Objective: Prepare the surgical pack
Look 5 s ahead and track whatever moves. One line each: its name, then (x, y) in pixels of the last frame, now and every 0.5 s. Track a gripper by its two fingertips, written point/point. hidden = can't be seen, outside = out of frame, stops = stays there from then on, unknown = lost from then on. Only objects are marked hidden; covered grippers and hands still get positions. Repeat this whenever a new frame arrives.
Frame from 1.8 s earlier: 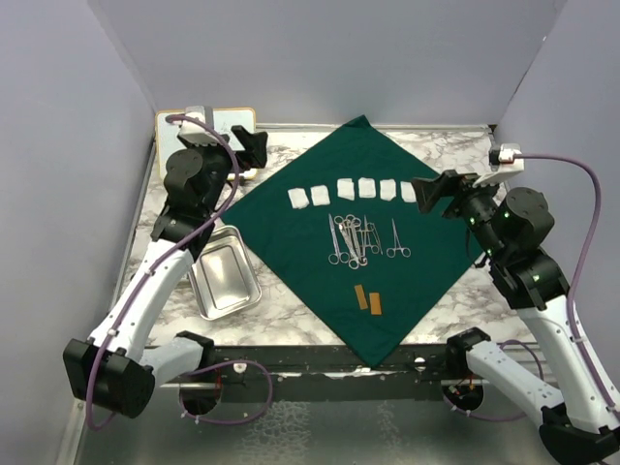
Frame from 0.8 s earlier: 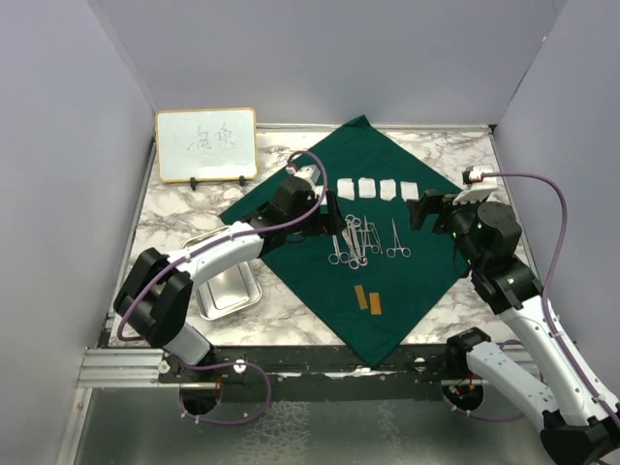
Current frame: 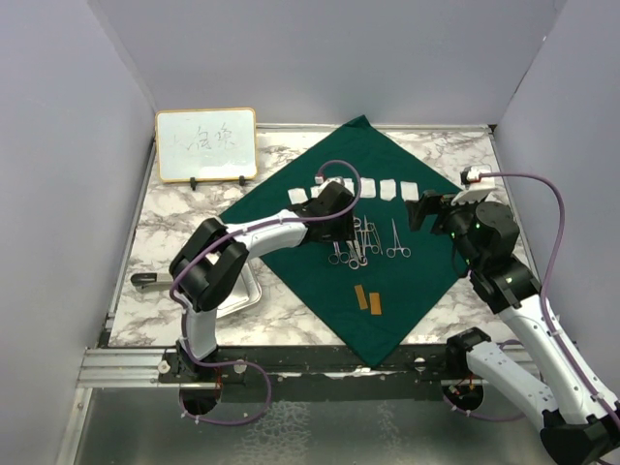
broad-bladed steel scissors: (352, 249) (352, 249) (352, 249) (352, 249) (352, 249) (350, 249) (348, 248) (347, 247) (343, 245) (323, 231) (261, 246)
robot's left gripper: (336, 237)/(353, 236) (336, 240)/(353, 240) (339, 233)/(354, 233) (340, 234)/(351, 233) (341, 233)/(347, 232) (344, 231)/(346, 231) (343, 230)/(345, 229) (345, 226)/(347, 226) (341, 226)/(343, 226) (325, 210)/(327, 210) (258, 220)/(260, 220)

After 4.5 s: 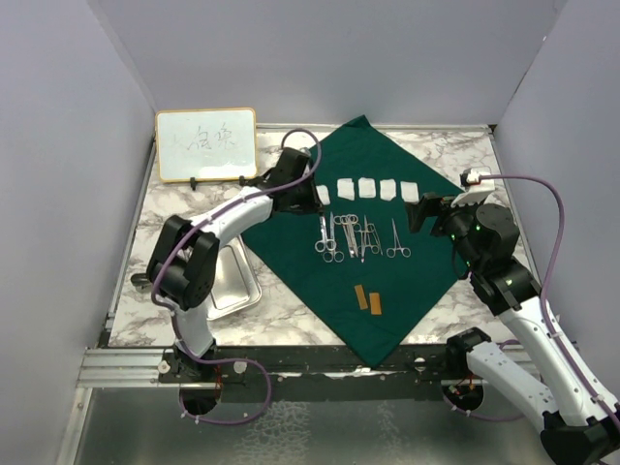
broad-bladed steel scissors: (323, 231) (260, 246) (230, 264) (231, 275) (235, 279) stops
robot's left gripper: (321, 210)/(323, 210) (251, 222)/(253, 221) (217, 245)/(219, 244) (224, 257)/(226, 256) (226, 260)/(235, 258) (233, 239)/(254, 234) (291, 236)/(316, 236) (310, 235)/(328, 236) (320, 233)/(336, 234) (325, 233)/(335, 234) (326, 233)/(334, 234)

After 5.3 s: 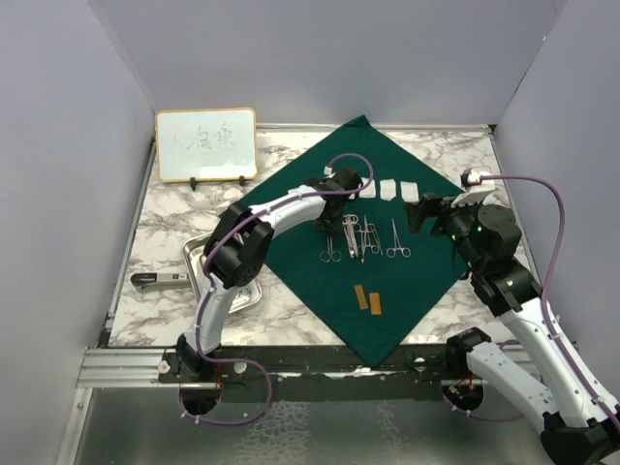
robot's left gripper: (328, 233)/(332, 234) (328, 231)/(330, 231) (320, 237)/(326, 238) (313, 240)/(328, 242) (300, 256)/(316, 257) (312, 258)/(321, 258) (317, 255)/(322, 255) (318, 256)/(320, 256) (318, 256)/(320, 256) (314, 244)/(327, 244) (316, 231)/(337, 233)
robot's right gripper: (407, 201)/(443, 197) (407, 201)/(443, 197) (407, 201)/(443, 197) (397, 206)/(431, 200) (355, 242)/(373, 240) (342, 252)/(351, 253) (336, 255)/(343, 257) (333, 255)/(338, 257) (331, 255)/(336, 258) (340, 227)/(348, 226) (377, 210)/(401, 204)

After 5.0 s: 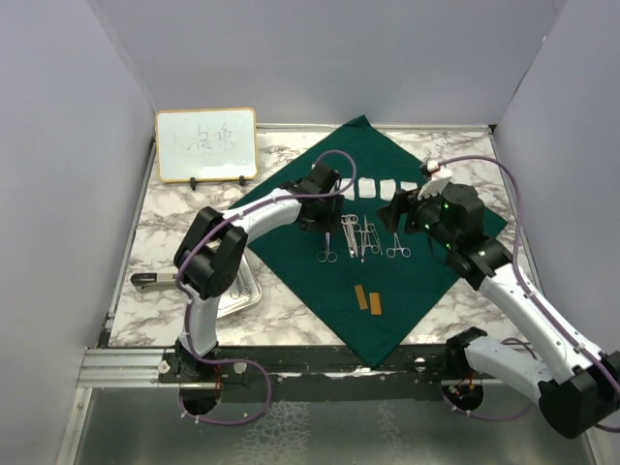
robot's left gripper: (316, 231)/(337, 233) (325, 228)/(340, 230) (322, 232)/(332, 234) (325, 235)/(333, 237) (329, 235)/(331, 235) (330, 230)/(331, 230) (314, 251)/(323, 253) (321, 255)/(329, 257) (321, 259)/(328, 261) (325, 260)/(326, 260) (327, 260)/(328, 260)
robot's right gripper: (378, 210)/(402, 203) (392, 210)/(422, 203) (391, 212)/(421, 206) (392, 211)/(421, 206) (392, 211)/(422, 205) (392, 211)/(422, 206) (391, 212)/(420, 206) (390, 212)/(420, 207) (390, 212)/(420, 207) (371, 220)/(395, 215) (349, 230)/(366, 234)

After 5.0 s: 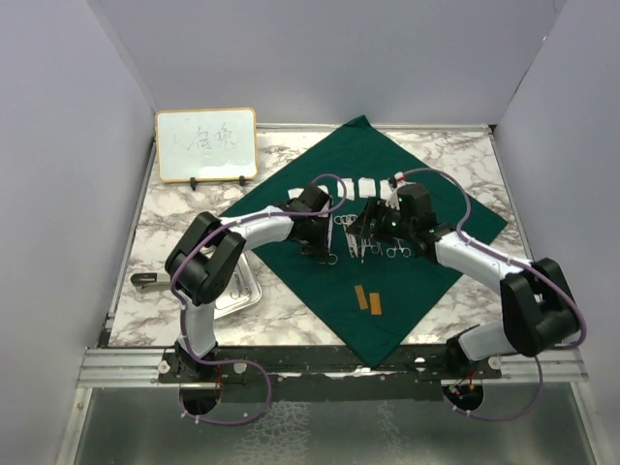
robot's left gripper: (328, 260)/(328, 260) (330, 260)/(330, 260) (330, 260)/(330, 260) (330, 260)/(330, 260) (326, 247)/(336, 248) (309, 257)/(318, 258) (314, 259)/(319, 258) (318, 257)/(323, 256) (321, 261)/(327, 259) (322, 258)/(328, 256) (329, 248)/(335, 246)
robot's right gripper: (348, 230)/(365, 234) (332, 219)/(341, 222) (328, 221)/(336, 224) (326, 221)/(332, 224) (338, 203)/(347, 204) (351, 232)/(359, 234) (342, 257)/(347, 258) (338, 257)/(341, 258) stops

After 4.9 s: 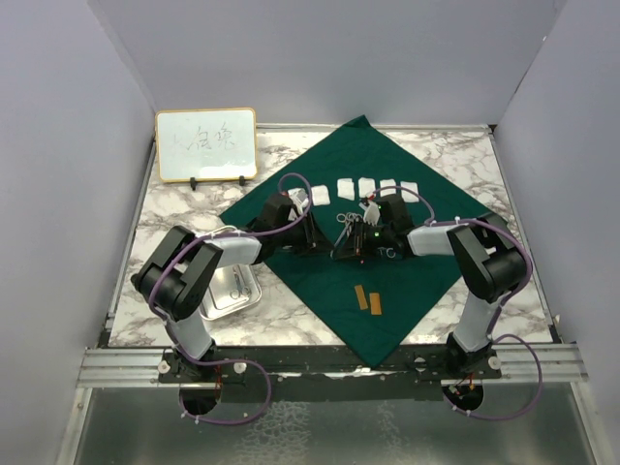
long slender steel scissors: (339, 239) (339, 238) (334, 234) (321, 218) (263, 254) (243, 273) (242, 275) (240, 273) (239, 272) hidden hidden
robot's left gripper: (328, 250)/(334, 247) (330, 248)/(336, 246) (328, 245)/(329, 245) (322, 225)/(322, 225) (252, 246)/(252, 246) (232, 275)/(232, 274) (239, 282)/(243, 280) (227, 262)/(253, 249) (263, 247)/(289, 241) (345, 235)/(365, 239) (360, 243)/(370, 247)
robot's right gripper: (336, 256)/(338, 256) (335, 256)/(337, 256) (337, 252)/(340, 253) (365, 203)/(388, 198) (393, 197)/(427, 191) (393, 202)/(428, 196) (395, 202)/(431, 196) (403, 201)/(440, 195) (412, 199)/(449, 195) (417, 203)/(455, 199) (419, 202)/(457, 199)

